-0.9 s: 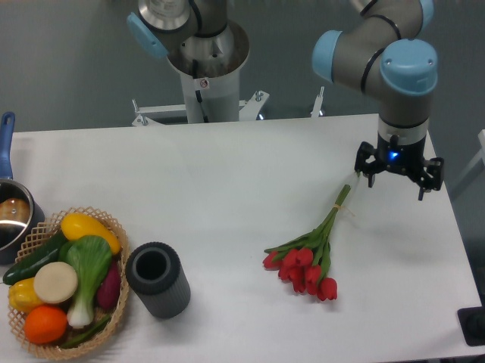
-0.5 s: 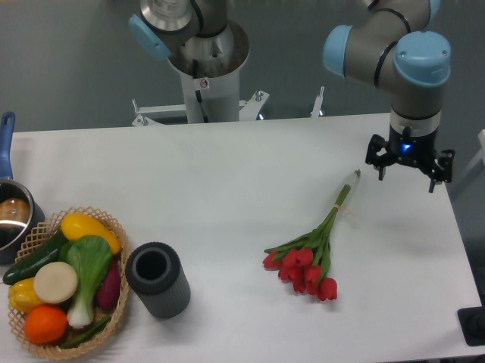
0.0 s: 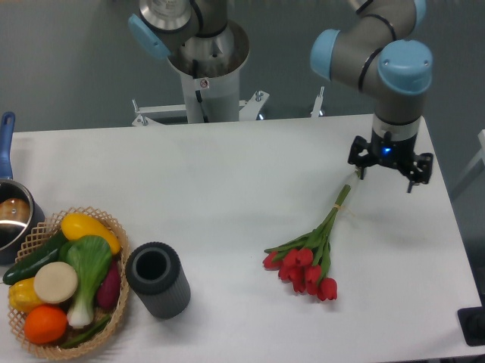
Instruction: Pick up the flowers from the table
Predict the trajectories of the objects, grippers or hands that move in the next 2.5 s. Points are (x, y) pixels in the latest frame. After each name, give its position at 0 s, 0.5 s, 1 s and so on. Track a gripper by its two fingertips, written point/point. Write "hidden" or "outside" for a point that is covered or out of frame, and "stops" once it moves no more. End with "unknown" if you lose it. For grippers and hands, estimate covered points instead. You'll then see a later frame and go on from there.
bunch of red tulips: (314, 245) (314, 245) (314, 245) (312, 244) (319, 245) (344, 230)
gripper: (409, 188)/(366, 177) (367, 203)/(329, 189) (341, 229)/(305, 211) (330, 239)/(301, 225) (323, 239)/(323, 239) (345, 227)/(345, 227)

